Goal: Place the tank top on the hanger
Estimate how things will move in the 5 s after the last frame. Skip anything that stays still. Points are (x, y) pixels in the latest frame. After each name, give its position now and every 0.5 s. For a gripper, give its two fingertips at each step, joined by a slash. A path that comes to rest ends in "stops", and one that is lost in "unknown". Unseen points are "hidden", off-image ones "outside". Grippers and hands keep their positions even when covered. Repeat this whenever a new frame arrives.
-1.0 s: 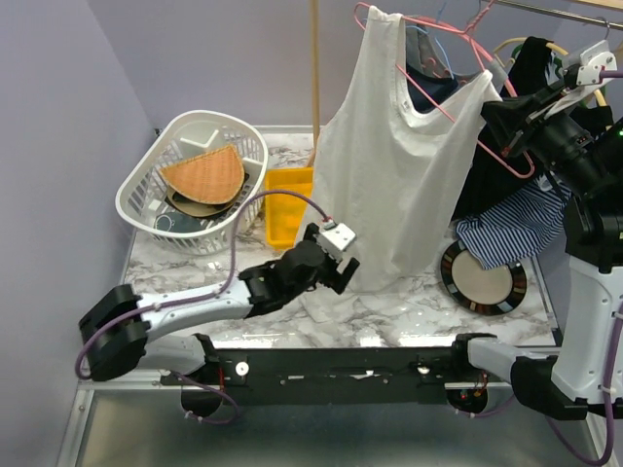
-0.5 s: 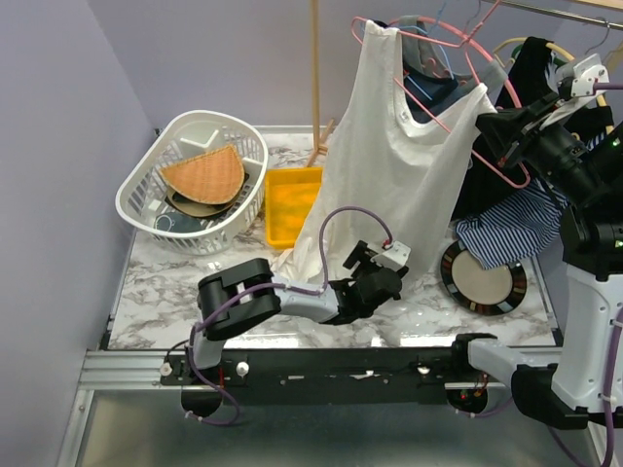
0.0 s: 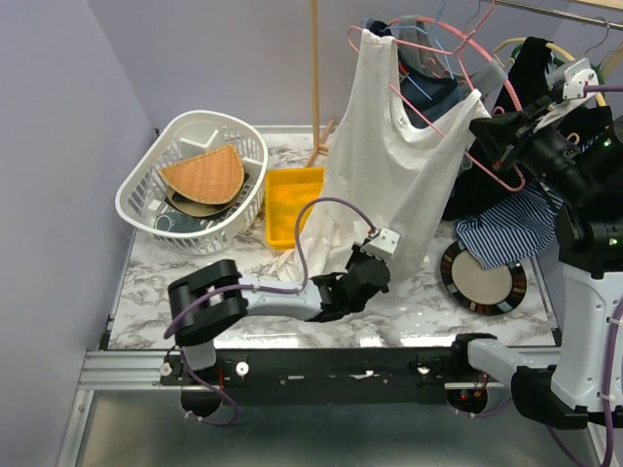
white tank top: (383, 164) (389, 137) (388, 97) (369, 113) (351, 123) (350, 119) (346, 124) (348, 121) (351, 113) stops
pink wire hanger: (443, 96) (443, 87) (441, 53) (411, 80) (391, 76) (389, 63) (382, 70) (386, 69) (394, 58) (393, 56) (390, 60)
robot's left gripper: (369, 244)/(369, 244) (341, 120)/(341, 120) (328, 50)/(328, 50) (319, 65)/(319, 65) (308, 89)/(317, 85) (289, 127)/(312, 120) (269, 99)/(294, 93) (261, 106)/(287, 102) (257, 122)/(284, 120) (254, 138)/(281, 138) (250, 166)/(277, 169)
robot's right gripper: (473, 117)/(473, 117) (472, 105)/(472, 105) (468, 69)/(468, 69) (428, 99)/(428, 99) (404, 99)/(404, 99) (397, 80)/(397, 80) (390, 91)/(390, 91) (397, 90)/(397, 90) (405, 75)/(405, 75) (404, 74)/(404, 74) (395, 81)/(406, 78)

